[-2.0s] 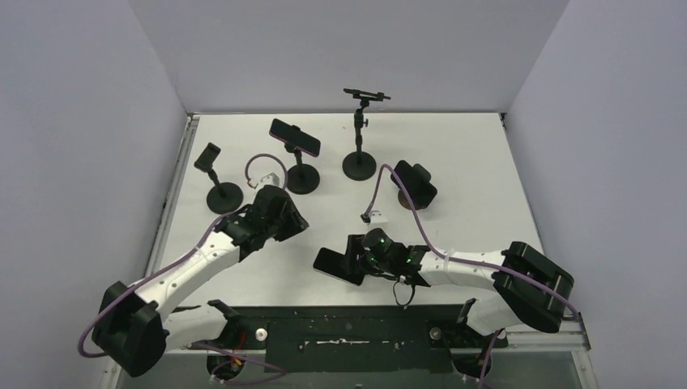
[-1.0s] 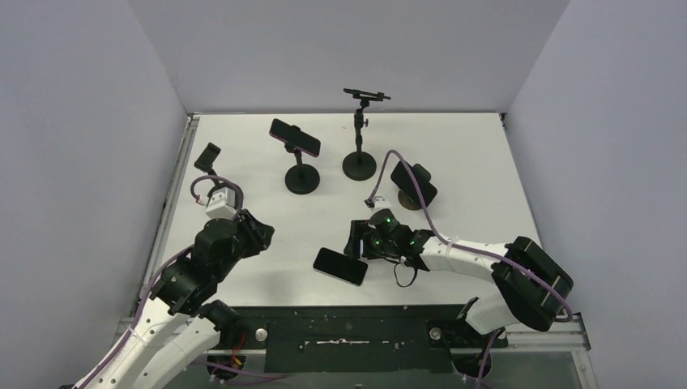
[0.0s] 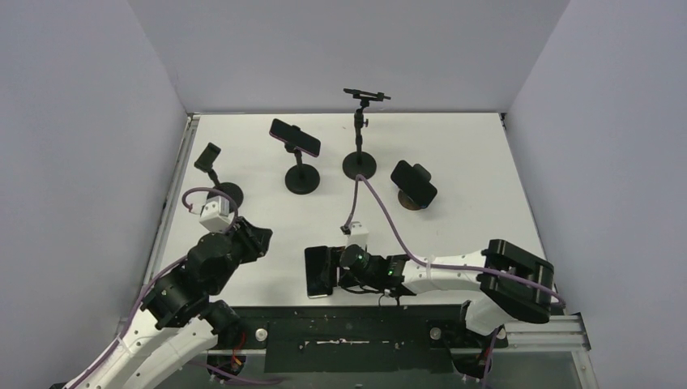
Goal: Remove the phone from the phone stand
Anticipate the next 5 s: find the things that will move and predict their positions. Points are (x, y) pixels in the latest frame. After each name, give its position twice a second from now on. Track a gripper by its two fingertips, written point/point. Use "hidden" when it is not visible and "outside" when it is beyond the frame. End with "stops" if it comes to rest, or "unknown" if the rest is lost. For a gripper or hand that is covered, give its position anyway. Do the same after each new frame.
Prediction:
black phone with silver rim: (318, 272) (318, 272) (316, 272) (310, 273) (306, 276) stops
robot's left gripper: (262, 233)/(270, 231) (243, 228)/(269, 223) (242, 227)/(267, 222) (242, 227)/(267, 223) (243, 227)/(268, 222) (244, 227)/(269, 223) (244, 227)/(269, 223) (255, 202)/(283, 198) (262, 157)/(279, 141) (267, 144)/(282, 128) (276, 134)/(284, 126)
robot's right gripper: (322, 277)/(339, 274) (326, 277)/(342, 275) (321, 270)/(334, 270) (310, 268)/(321, 268) (305, 275)/(317, 278) (308, 281)/(317, 283) (313, 273)/(325, 275) (343, 244)/(367, 240) (358, 241)/(382, 235) (363, 240)/(386, 233) (365, 240)/(388, 233)

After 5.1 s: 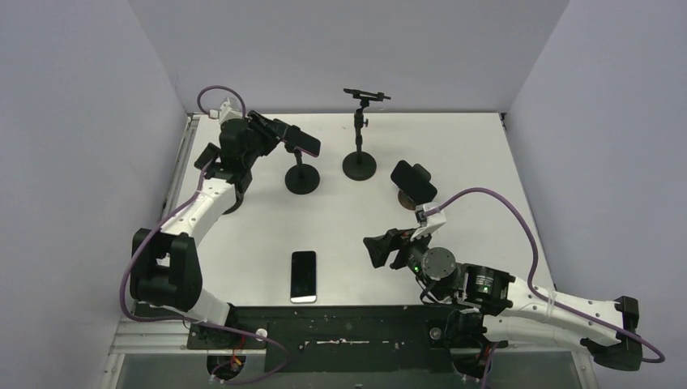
black phone with purple rim: (295, 138) (298, 138) (301, 134) (321, 164) (342, 193) (353, 208) stops
black phone stand with round base: (299, 163) (300, 163) (304, 158) (323, 184) (342, 210) (353, 223) stops
robot's left gripper: (279, 131)/(285, 125) (285, 126)/(285, 126) (287, 122)/(287, 122) (324, 149)/(325, 149) (347, 184)/(347, 184) (349, 190)/(350, 190) (352, 187)/(352, 187) (353, 186)/(353, 186) (353, 185)/(353, 185) (353, 185)/(353, 185) (345, 185)/(350, 185)
robot's right gripper: (366, 239)/(389, 232) (370, 235)/(394, 229) (373, 224)/(400, 214) (360, 230)/(389, 211) (372, 228)/(404, 211) (376, 209)/(408, 199) (355, 219)/(381, 206) (345, 231)/(372, 213) (345, 225)/(373, 209) (342, 223)/(368, 210) (345, 222)/(366, 212)

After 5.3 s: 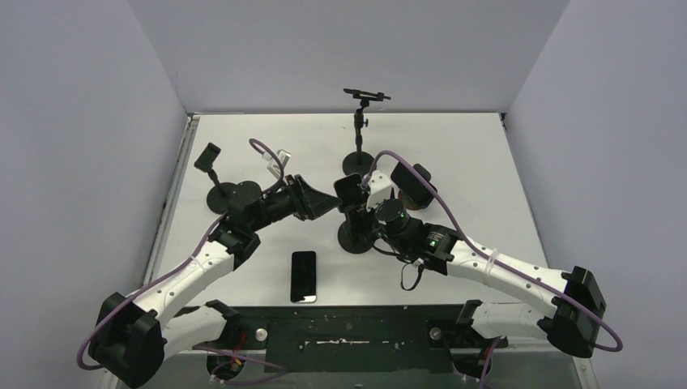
robot's left gripper: (334, 199)/(341, 199) (343, 211)/(348, 211) (344, 209)/(349, 210) (346, 208)/(349, 208) (345, 208)/(347, 209) (344, 209)/(346, 209) (343, 211)/(344, 212) (342, 214)/(343, 214) (336, 213)/(336, 213) (336, 207)/(341, 210) (344, 210)/(349, 212)

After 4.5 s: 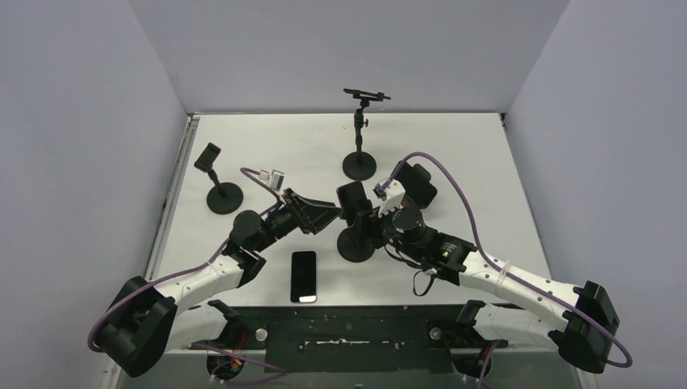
black phone with purple rim: (356, 212) (355, 211) (353, 212) (354, 214) (354, 217) (354, 222) (351, 218) (363, 211) (353, 204) (345, 200) (343, 200)
robot's left gripper: (336, 205)/(342, 209) (344, 210)/(349, 213) (344, 212)/(345, 213) (342, 214)/(343, 215) (341, 217)/(342, 218) (340, 214)/(341, 215) (340, 212)/(343, 213) (318, 196)/(327, 200) (326, 191)/(335, 190) (335, 194)/(339, 194) (339, 196)/(339, 196)
robot's right gripper: (347, 230)/(366, 221) (345, 229)/(364, 219) (344, 229)/(364, 220) (343, 231)/(362, 224) (345, 235)/(361, 226) (344, 243)/(359, 234) (343, 241)/(357, 229) (357, 236)/(375, 223) (346, 231)/(364, 218) (336, 226)/(355, 212) (333, 225)/(354, 211)

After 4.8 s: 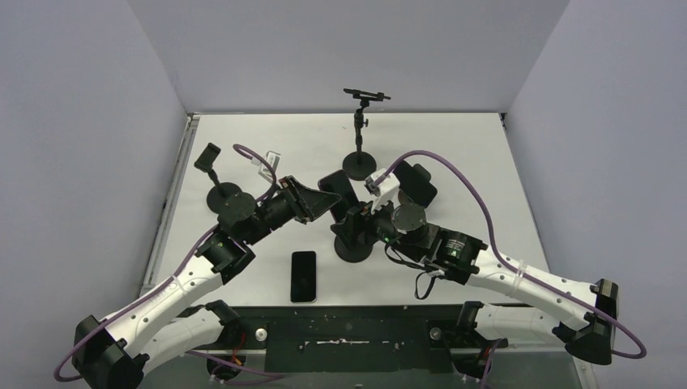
black phone with purple rim: (343, 200) (341, 200) (315, 210) (297, 233) (291, 246) (294, 254) (317, 261) (334, 261) (338, 264) (340, 271) (341, 274)
black phone stand with round base: (353, 232) (353, 232) (353, 232) (353, 232) (353, 232) (353, 232) (369, 232) (375, 233) stops
robot's left gripper: (338, 196)/(340, 196) (338, 195)/(338, 195) (311, 200)/(312, 200) (293, 228)/(293, 228) (289, 240)/(290, 240) (293, 246)/(293, 246) (319, 252)/(319, 252) (337, 252)/(337, 252) (340, 257)/(341, 256) (334, 262)/(339, 261) (327, 264)/(334, 263)
robot's right gripper: (334, 225)/(354, 212) (333, 225)/(354, 211) (345, 226)/(369, 209) (367, 203)/(378, 200) (358, 208)/(365, 206) (362, 207)/(363, 207) (382, 208)/(383, 207) (389, 209)/(390, 209) stops

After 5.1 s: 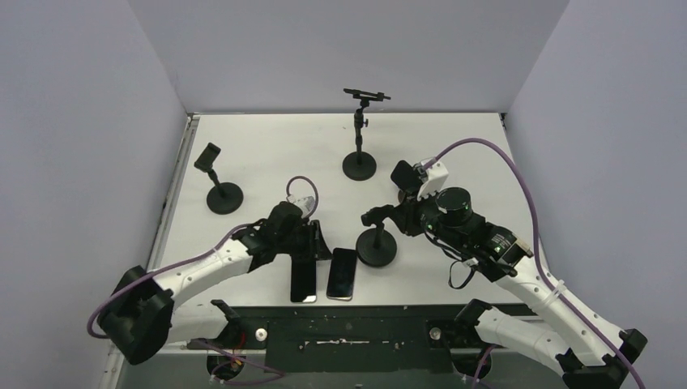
black phone stand with round base: (377, 235) (345, 205) (294, 175) (272, 180) stops
robot's left gripper: (325, 258)/(332, 257) (286, 224)/(306, 231) (242, 222)/(262, 226) (236, 221)/(257, 223) (233, 219)/(253, 221) (263, 223)/(280, 224) (288, 264)/(304, 258) (287, 284)/(302, 276) (299, 278)/(313, 271) (300, 276)/(314, 270) (285, 251)/(304, 243)
robot's right gripper: (390, 212)/(391, 211) (353, 179)/(354, 178) (296, 149)/(297, 148) (270, 152)/(271, 152) (261, 153)/(283, 149) (324, 183)/(347, 178) (351, 253)/(369, 252) (349, 263)/(365, 264) (343, 264)/(356, 265) (340, 264)/(352, 265) (352, 233)/(371, 232)

